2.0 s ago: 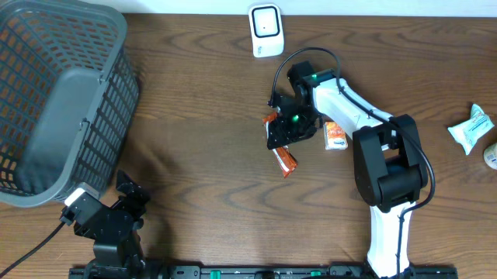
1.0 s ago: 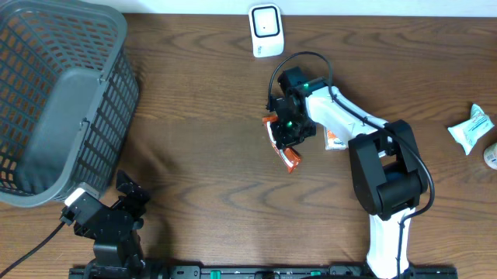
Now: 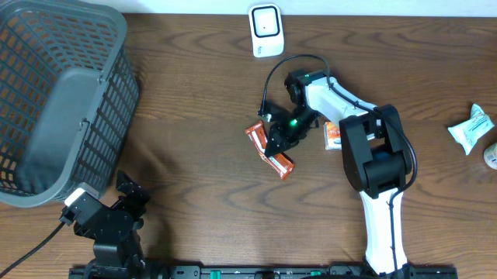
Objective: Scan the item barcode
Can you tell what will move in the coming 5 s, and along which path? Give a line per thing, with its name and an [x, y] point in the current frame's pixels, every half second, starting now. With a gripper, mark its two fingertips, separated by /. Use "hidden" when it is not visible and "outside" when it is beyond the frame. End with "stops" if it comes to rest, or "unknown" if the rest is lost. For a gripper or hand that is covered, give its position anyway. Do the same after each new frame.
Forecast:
red snack bar: [269, 150] [268, 155] [267, 159] [266, 159] [263, 147] [257, 132] [244, 96] [250, 2] [255, 13] [269, 39] hidden
robot's right gripper: [267, 154]/[269, 153] [245, 151]/[266, 138] [263, 153]/[268, 150] [264, 165]/[264, 165] [256, 140]/[256, 140] [252, 135]/[252, 135] [235, 83]/[235, 83] [258, 12]/[258, 12] [251, 13]/[251, 13] [269, 38]/[269, 38] [370, 57]/[370, 57]

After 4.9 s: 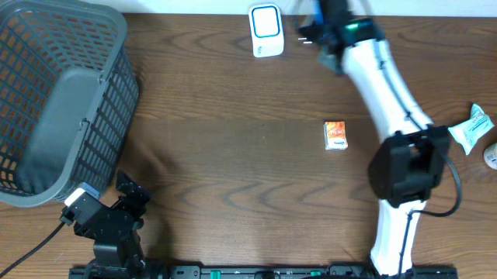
red snack bar: hidden [426, 113] [450, 129] hidden hidden [451, 129] stops
small orange and white pack: [335, 135] [335, 135] [335, 135] [335, 135] [335, 135] [335, 135] [326, 134] [317, 134] [307, 133] stops
robot's right gripper: [346, 50]/[346, 50] [430, 103]/[430, 103] [435, 116]/[466, 123] [366, 83]/[404, 85] [331, 112]/[363, 136] [359, 120]/[360, 121] [357, 136]/[357, 136] [336, 135]/[336, 135] [307, 138]/[310, 139] [285, 134]/[315, 125] [285, 130]/[314, 110]

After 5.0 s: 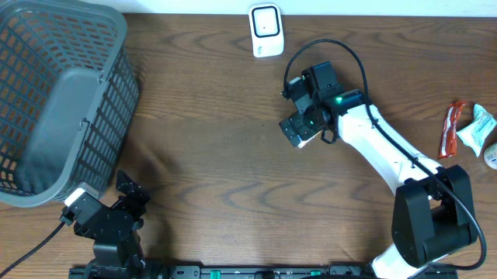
small orange and white pack: [306, 133] [304, 133] hidden hidden hidden [297, 164] [285, 107] [273, 49] [265, 6] [267, 19] hidden
robot's right gripper: [285, 130]/[314, 110] [286, 137]/[313, 118] [295, 136]/[312, 126] [291, 137]/[309, 134] [288, 168]/[307, 169] [285, 176]/[305, 177] [259, 114]/[274, 113] [254, 11]/[269, 8] [257, 1]/outside [265, 19]/[279, 17] [340, 49]/[351, 48]

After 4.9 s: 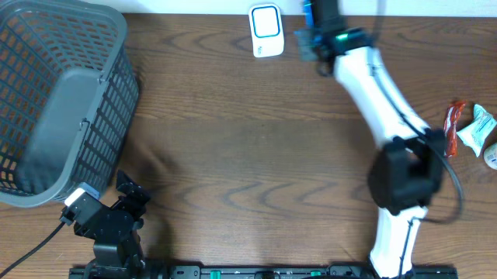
red snack bar: [451, 129] [451, 129] [451, 129] [450, 130] [444, 143] stops
light teal packet: [477, 129] [477, 129] [477, 129] [477, 130] [472, 143] [479, 158] [481, 163] stops
robot's right gripper: [315, 41]/[325, 39] [430, 69]/[445, 71] [484, 86]/[495, 94] [472, 89]/[484, 99] [475, 113]/[490, 126] [476, 55]/outside outside/[447, 15] [384, 36]/[433, 44] [412, 45]/[472, 52] [411, 112]/[467, 119] [398, 144]/[441, 154]

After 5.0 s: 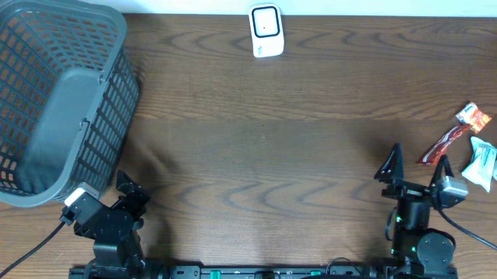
robot's left gripper: [90, 199]/[121, 172] [90, 199]/[121, 172] [90, 199]/[121, 172] [90, 194]/[120, 168] [102, 167]/[132, 148] [114, 164]/[151, 154] [119, 162]/[158, 155] [126, 160]/[166, 157] stops
robot's right gripper: [398, 144]/[441, 154] [383, 152]/[422, 163] stops

